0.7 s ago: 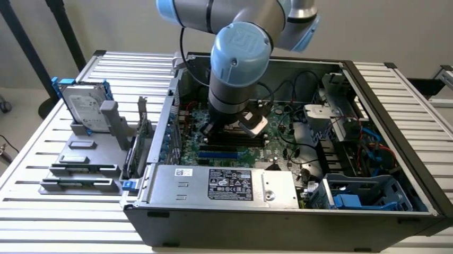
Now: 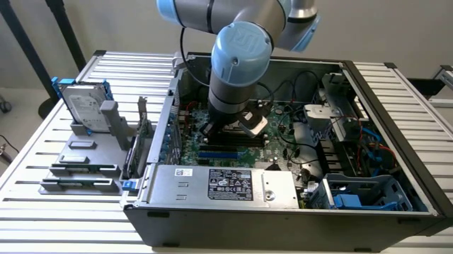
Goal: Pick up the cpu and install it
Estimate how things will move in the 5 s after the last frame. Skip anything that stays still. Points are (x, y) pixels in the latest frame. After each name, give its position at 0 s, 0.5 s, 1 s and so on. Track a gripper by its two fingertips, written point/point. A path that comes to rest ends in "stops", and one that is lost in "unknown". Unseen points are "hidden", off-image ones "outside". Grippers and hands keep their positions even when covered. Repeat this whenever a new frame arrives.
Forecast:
gripper: (220, 131)/(220, 131) (220, 129)/(220, 129) (220, 126)/(220, 126) (220, 122)/(220, 122) (220, 117)/(220, 116) (219, 112)/(219, 112) (218, 109)/(219, 109) stops

